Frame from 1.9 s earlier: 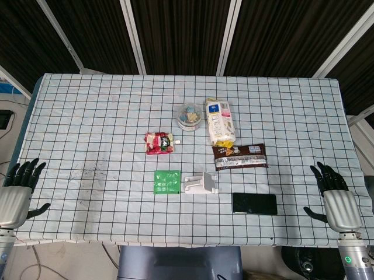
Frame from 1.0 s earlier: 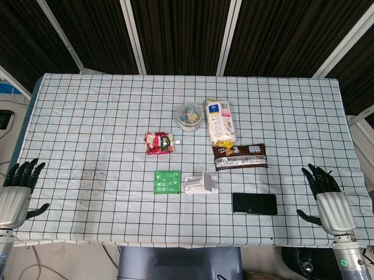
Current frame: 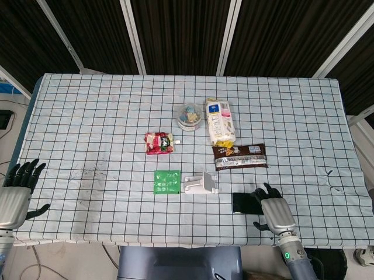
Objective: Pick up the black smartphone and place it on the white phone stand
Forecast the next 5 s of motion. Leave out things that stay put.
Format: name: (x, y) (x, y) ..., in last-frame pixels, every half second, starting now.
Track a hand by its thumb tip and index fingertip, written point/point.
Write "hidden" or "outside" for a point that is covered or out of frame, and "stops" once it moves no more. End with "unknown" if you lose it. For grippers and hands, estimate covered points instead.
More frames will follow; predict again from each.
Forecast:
right robot hand: (254, 223)/(252, 194) (257, 219)/(256, 192) (254, 219)/(254, 192) (250, 217)/(250, 192) (250, 215)/(250, 191) (250, 215)/(250, 191) (250, 215)/(250, 191) (250, 215)/(250, 191) (250, 215)/(251, 192) (251, 216)/(252, 193) (249, 211)/(252, 188)

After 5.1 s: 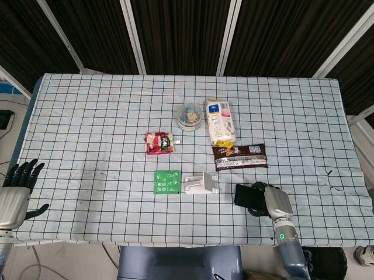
black smartphone: (255, 198) (252, 183) (234, 171) (228, 171) (217, 170) (215, 170) stops
right robot hand: (248, 209)/(252, 187) (245, 193)/(252, 170) (232, 184)/(234, 166) (225, 184)/(228, 164) (213, 184)/(216, 163) (213, 183)/(215, 164) stops

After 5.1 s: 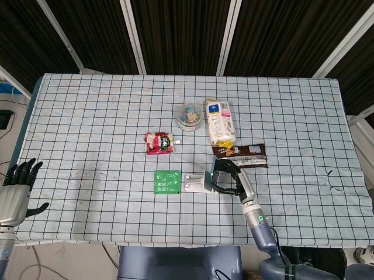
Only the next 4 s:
black smartphone: (214, 172) (214, 173) (213, 175) (213, 177) (211, 178) (205, 177) stops
right robot hand: (213, 184)/(216, 166) (212, 185)/(215, 167) (211, 186)/(214, 169) (209, 188)/(213, 169) (208, 190)/(214, 169) (208, 191)/(217, 169) (217, 190)/(230, 166) (250, 196)/(262, 166) (296, 209)/(302, 169)

